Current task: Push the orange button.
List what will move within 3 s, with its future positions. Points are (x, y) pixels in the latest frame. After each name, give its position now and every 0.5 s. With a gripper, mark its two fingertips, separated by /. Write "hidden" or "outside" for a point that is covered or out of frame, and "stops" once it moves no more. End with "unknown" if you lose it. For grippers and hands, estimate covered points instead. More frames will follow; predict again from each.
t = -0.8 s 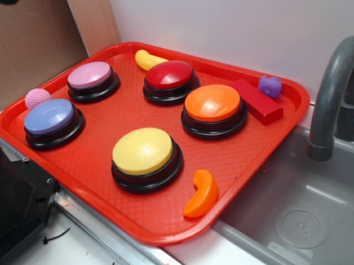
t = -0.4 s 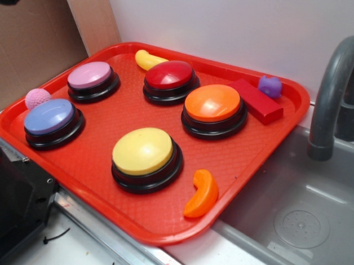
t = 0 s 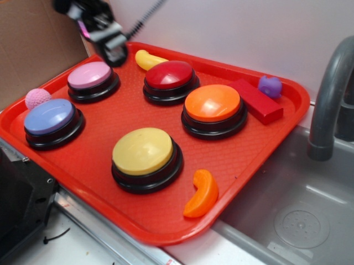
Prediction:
robot's right gripper: (100, 46)/(118, 63) (128, 56)/(144, 76) (171, 73)/(187, 91) (213, 77)/(236, 98) (222, 88)/(244, 110) (215, 90)/(237, 113) (200, 64)/(219, 90)

